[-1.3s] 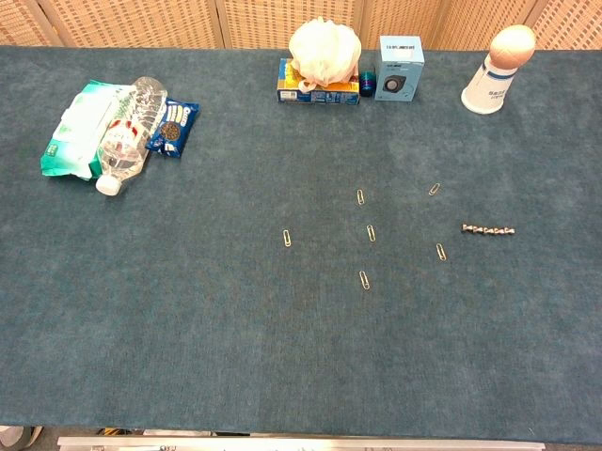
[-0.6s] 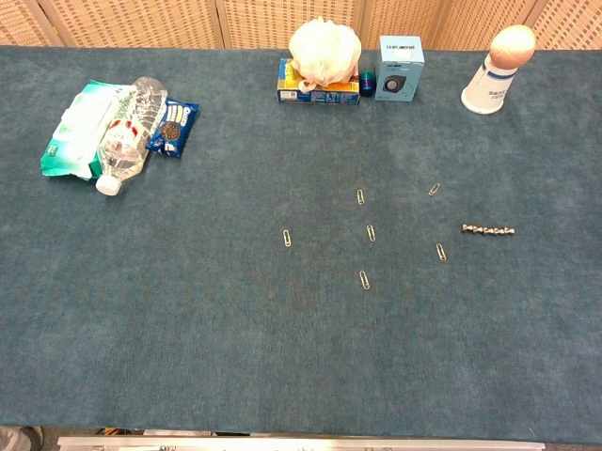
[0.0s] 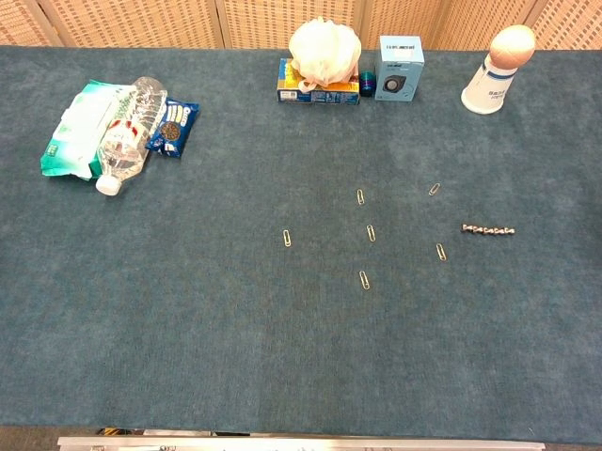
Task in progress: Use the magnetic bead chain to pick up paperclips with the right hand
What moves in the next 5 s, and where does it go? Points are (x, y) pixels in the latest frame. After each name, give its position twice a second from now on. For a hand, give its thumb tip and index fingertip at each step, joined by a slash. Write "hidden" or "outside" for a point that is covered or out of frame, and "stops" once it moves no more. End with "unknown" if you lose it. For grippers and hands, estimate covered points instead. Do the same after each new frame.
five-fingered robot hand: outside outside (585, 197)/(584, 157) (560, 203)/(557, 172) (545, 219)/(543, 193) (531, 227)/(527, 205) (525, 230)/(520, 211) (519, 233)/(513, 216) (511, 236)/(506, 220) (506, 236)/(501, 222) (504, 236)/(500, 224)

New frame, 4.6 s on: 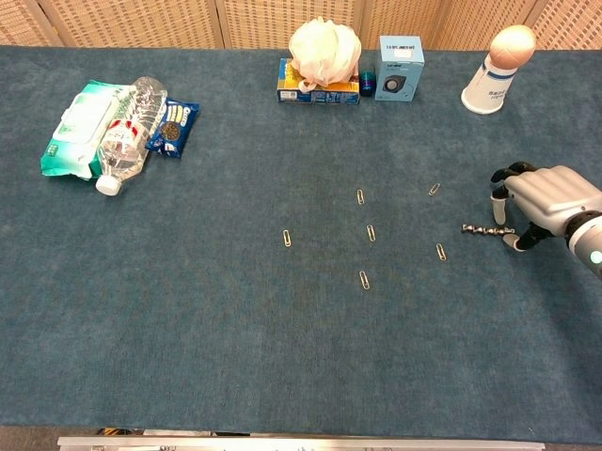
silver magnetic bead chain: (488, 229) (488, 229) (488, 229) (485, 229) (490, 225) (482, 231) (463, 237) (465, 220) (478, 192) (473, 179) (463, 181)
metal paperclip: (441, 252) (441, 252) (441, 252) (441, 252) (441, 252) (441, 252) (433, 251) (437, 232) (451, 202) (448, 192) (438, 193)
five-fingered robot hand: (505, 237)/(500, 223) (503, 236)/(500, 225) (502, 236)/(499, 225) (499, 236)/(498, 225) (507, 229)/(505, 218) (498, 234)/(495, 223) (477, 239)/(473, 228) (477, 225)/(474, 213) (489, 196)/(486, 185) (483, 183)/(481, 173) (472, 184)/(470, 174)

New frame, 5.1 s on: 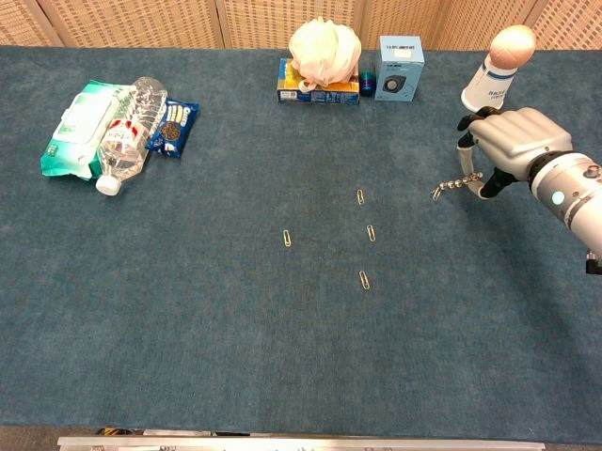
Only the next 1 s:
silver magnetic bead chain: (461, 181) (453, 186) (446, 203)
metal paperclip: (436, 194) (431, 198) (420, 213)
metal paperclip: (436, 190) (430, 194) (419, 208)
five-fingered robot hand: (470, 184)/(468, 174) (463, 188)/(461, 179) (457, 208)/(444, 185)

